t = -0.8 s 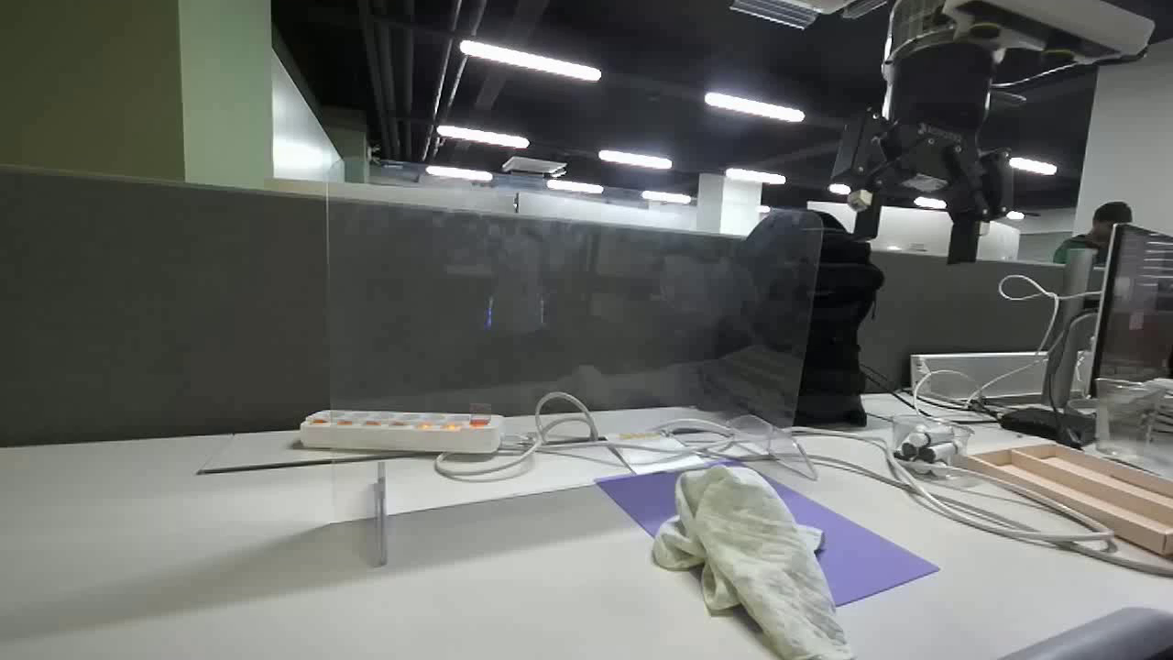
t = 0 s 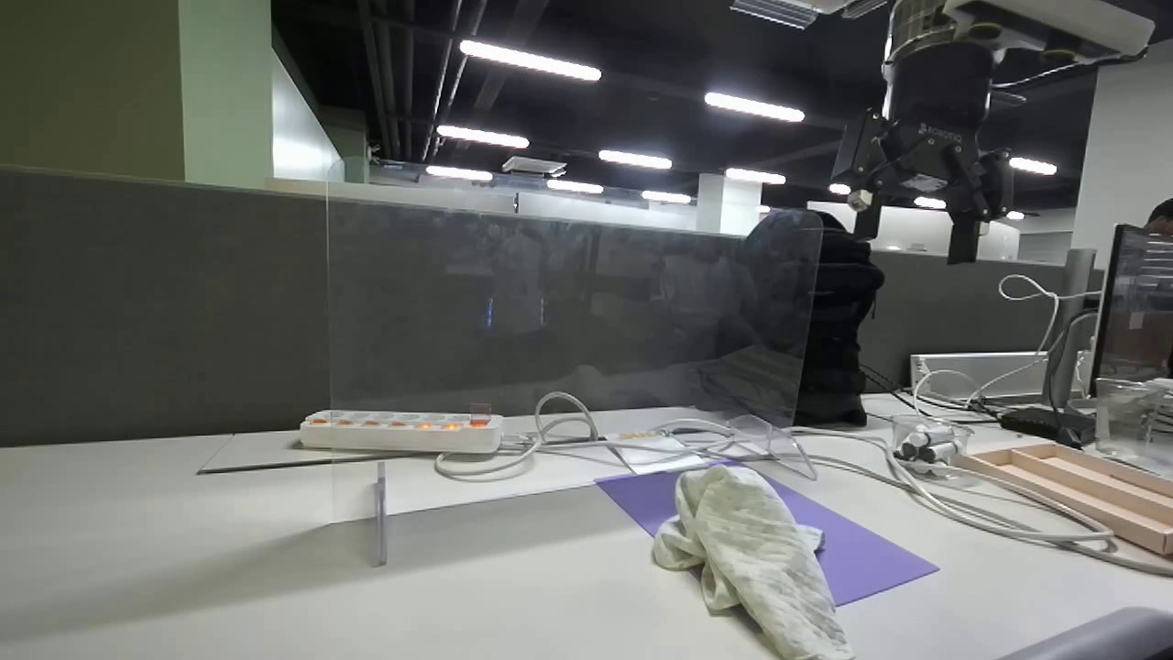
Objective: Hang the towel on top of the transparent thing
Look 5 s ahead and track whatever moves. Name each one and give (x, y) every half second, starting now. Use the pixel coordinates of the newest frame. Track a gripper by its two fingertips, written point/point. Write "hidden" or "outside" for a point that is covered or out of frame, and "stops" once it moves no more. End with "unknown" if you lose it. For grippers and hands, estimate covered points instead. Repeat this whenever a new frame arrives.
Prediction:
white towel with green pattern: (746, 556) (746, 556) (746, 556) (746, 556) (746, 556) (741, 539) (737, 523) (714, 493) (690, 464) (624, 398) (573, 303)
black robot gripper: (863, 236)/(960, 260) (819, 330)/(910, 353) (775, 423)/(860, 445) (749, 475)/(820, 495) (737, 500)/(788, 515) (737, 476)/(766, 481) (737, 451)/(744, 447) (720, 417)/(727, 414) (702, 384)/(710, 380) (632, 309)/(639, 305) (573, 215)/(581, 212)

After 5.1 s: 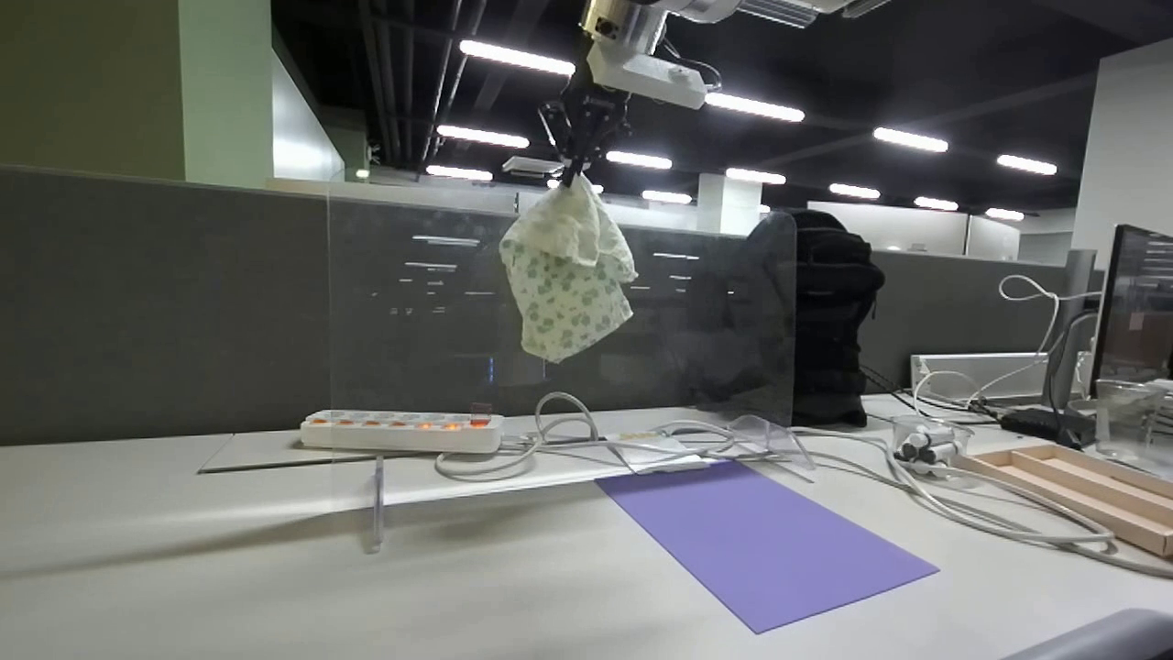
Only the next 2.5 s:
white towel with green pattern: (568, 268) (601, 193) (599, 202) stops
black robot gripper: (565, 185)/(574, 182) (581, 163)/(590, 162) (575, 166)/(584, 164) (571, 164)/(582, 161) (580, 198)/(591, 196) (574, 174)/(583, 172)

